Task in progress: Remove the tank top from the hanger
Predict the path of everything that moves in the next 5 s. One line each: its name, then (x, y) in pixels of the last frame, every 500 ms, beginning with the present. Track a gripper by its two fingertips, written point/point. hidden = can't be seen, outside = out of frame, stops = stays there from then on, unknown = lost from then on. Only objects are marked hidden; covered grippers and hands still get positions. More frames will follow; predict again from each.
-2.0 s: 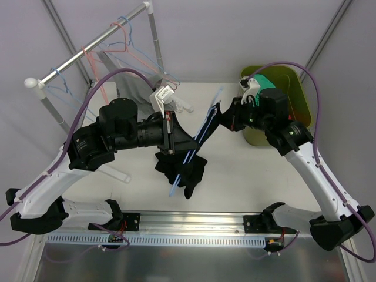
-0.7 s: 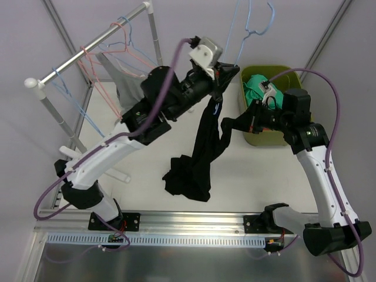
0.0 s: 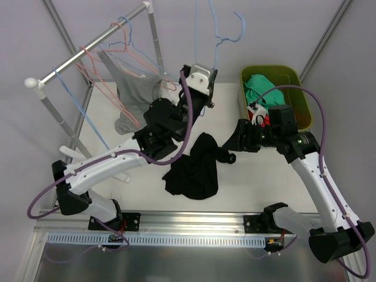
black tank top: (196, 170) (196, 170) (196, 170) (196, 170) (196, 170) (196, 170) (196, 170) (196, 170) (196, 172) (203, 135) (226, 101)
blue wire hanger: (210, 44) (177, 77) (159, 84) (131, 81) (111, 78) (105, 87) (91, 99) (72, 106) (76, 108) (76, 103) (79, 101)
robot's left gripper: (216, 69)/(217, 69) (195, 86)/(196, 86) (174, 84)/(175, 84) (142, 82)/(143, 81) (118, 73)/(118, 73) (114, 88)/(115, 88) (103, 98)/(104, 98) (97, 108)/(115, 92) (121, 86)/(142, 83) (142, 114)/(158, 123) (141, 122)/(155, 131)
robot's right gripper: (223, 147)/(233, 148) (219, 141)/(233, 142) (219, 139)/(233, 139) (217, 138)/(232, 138) (214, 137)/(230, 138) (213, 137)/(228, 138) (205, 139)/(221, 139) (196, 155)/(214, 148) (193, 172)/(208, 162) (202, 148)/(204, 147) (248, 63)/(251, 63)

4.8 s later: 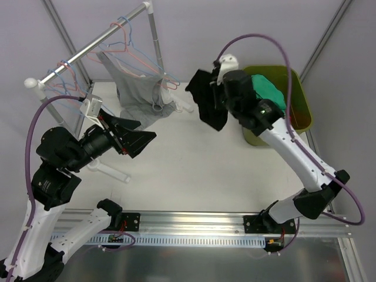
black tank top: (209, 98) (245, 106) (266, 109) stops
blue wire hanger: (78, 99) (80, 104) (82, 107) (82, 106) (84, 107) (82, 110) (82, 110) (81, 109) stops
gray tank top: (140, 99) (140, 99) (140, 99) (140, 99) (140, 99) (140, 101) (139, 106) (141, 113) (157, 143) (175, 163) (175, 162)
pink wire hanger: (130, 61) (130, 61) (130, 61) (130, 61) (130, 61) (130, 62) (125, 61) (141, 85) (174, 137) (191, 154) (192, 151)
robot's left gripper: (141, 121)/(155, 131) (142, 115)/(156, 118) (144, 90)/(164, 82) (137, 72)/(159, 61) (142, 73)/(153, 66) (143, 70)/(144, 70) (133, 63)/(133, 62) (151, 95)/(151, 95) (182, 150)/(183, 150) (200, 163)/(201, 163) (200, 160)/(200, 161)
robot's right gripper: (216, 94)/(218, 93) (266, 77)/(270, 78) (257, 103)/(278, 109) (257, 114)/(279, 120) (258, 118)/(280, 122) (255, 117)/(276, 121) (253, 115)/(274, 119) (249, 116)/(269, 119) (222, 123)/(234, 120) (205, 131)/(210, 130) (210, 128)/(217, 127)

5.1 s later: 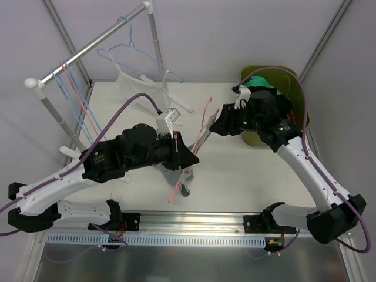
gray tank top: (175, 162) (175, 161) (175, 161) (175, 160) (175, 159) (174, 156) (184, 146) (195, 165) (204, 170) stops
pink wire hanger: (193, 150) (191, 148) (191, 147) (191, 146) (193, 143) (195, 139) (206, 126) (232, 47) (200, 50) (166, 91) (124, 87)
robot's left gripper: (199, 160)/(199, 160) (196, 155)/(196, 155) (197, 156)/(198, 156) (197, 155)/(198, 155) (199, 150)/(199, 150) (202, 149)/(202, 150) (209, 142)/(209, 142) (233, 74)/(234, 75) (211, 75)/(212, 75) (179, 107)/(180, 107) (143, 91)/(143, 90)
robot's right gripper: (210, 128)/(218, 127) (209, 128)/(214, 126) (205, 124)/(210, 122) (206, 123)/(209, 121) (206, 122)/(209, 121) (210, 118)/(210, 118) (236, 97)/(236, 97) (230, 109)/(230, 109) (218, 150)/(223, 149) (200, 143)/(214, 141) (199, 140)/(213, 139)

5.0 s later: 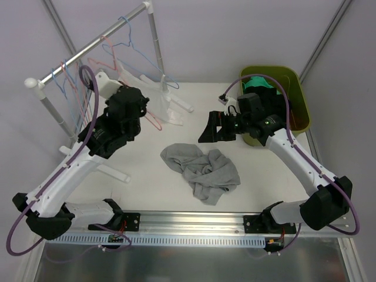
gray tank top: (204, 170) (204, 170) (204, 170) (206, 154) (211, 119) (234, 94) (266, 104) stops
pink wire hanger: (121, 87) (107, 89) (95, 80) (101, 77) (107, 82) (108, 81) (105, 74) (107, 75) (107, 80) (111, 78) (111, 83)
robot's left gripper: (139, 90)/(139, 90) (117, 90)/(117, 90) (119, 106)/(132, 88) (134, 110)/(151, 100) (140, 134)/(156, 138) (147, 142)/(161, 146) (149, 132)/(162, 131) (140, 83)/(159, 76) (143, 65)/(164, 51) (148, 62)/(155, 57) (148, 58)/(148, 58)
robot's right gripper: (199, 140)/(213, 139) (199, 143)/(213, 141) (201, 165)/(218, 157) (201, 175)/(217, 167) (208, 142)/(209, 141) (266, 54)/(269, 55) (270, 103)/(272, 103) (275, 83)/(295, 93) (264, 107)/(283, 117) (250, 123)/(265, 130) (245, 120)/(260, 127)

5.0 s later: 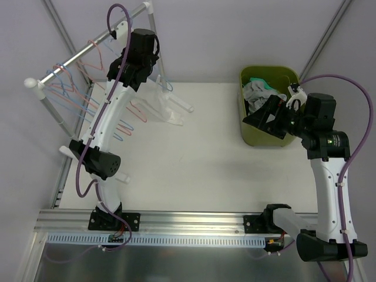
blue wire hanger: (81, 107) (82, 108) (81, 108) (81, 108) (81, 109) (81, 110) (80, 110) (78, 110) (76, 109) (73, 108) (71, 108)
white tank top: (152, 98) (161, 106) (176, 138) (191, 159) (197, 161) (197, 161) (194, 165) (206, 180) stops
blue wire hanger: (137, 57) (149, 61) (186, 101) (199, 124) (198, 131) (203, 106) (213, 52) (224, 41) (183, 75) (161, 84) (139, 73)
robot's left gripper: (148, 57)/(148, 56) (160, 59)/(160, 58) (194, 105)/(194, 105) (201, 129)/(201, 129) (201, 134)/(201, 134) (199, 137)/(199, 137) (215, 71)/(216, 71) (229, 54)/(229, 55) (196, 89)/(197, 89) (171, 85)/(171, 84) (150, 73)/(150, 73)
robot's right gripper: (245, 119)/(259, 126) (244, 118)/(259, 125) (229, 112)/(239, 115) (222, 112)/(227, 112) (221, 110)/(221, 110) (239, 103)/(239, 103) (228, 118)/(228, 118) (231, 140)/(233, 139) (215, 143)/(227, 143) (211, 145)/(225, 145) (216, 157)/(236, 150)

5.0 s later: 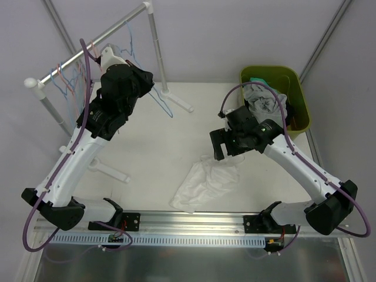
blue wire hanger: (70, 108) (70, 108) (71, 109) (74, 110) (77, 110) (81, 110) (81, 108) (80, 106) (78, 105) (81, 106) (83, 107)
white tank top: (207, 182) (207, 182) (207, 182) (207, 183) (204, 179) (200, 115) (250, 94) (265, 101) stops
blue wire hanger: (139, 73) (125, 74) (118, 76) (119, 75) (118, 76) (116, 77) (117, 78) (119, 78) stops
robot's left gripper: (150, 73)/(150, 73) (133, 70)/(133, 70) (128, 86)/(138, 76) (132, 79)/(150, 68) (125, 104)/(143, 109) (134, 134)/(149, 140) (130, 136)/(144, 141) (132, 138)/(148, 138) (129, 137)/(146, 139) (108, 133)/(130, 132) (88, 154)/(113, 150)
robot's right gripper: (216, 157)/(236, 150) (211, 160)/(229, 154) (207, 168)/(225, 161) (204, 183)/(221, 174) (210, 176)/(210, 176) (210, 109)/(210, 109) (267, 66)/(267, 66) (266, 115)/(267, 115) (265, 103)/(279, 108) (273, 99)/(298, 105) (273, 149)/(300, 149)

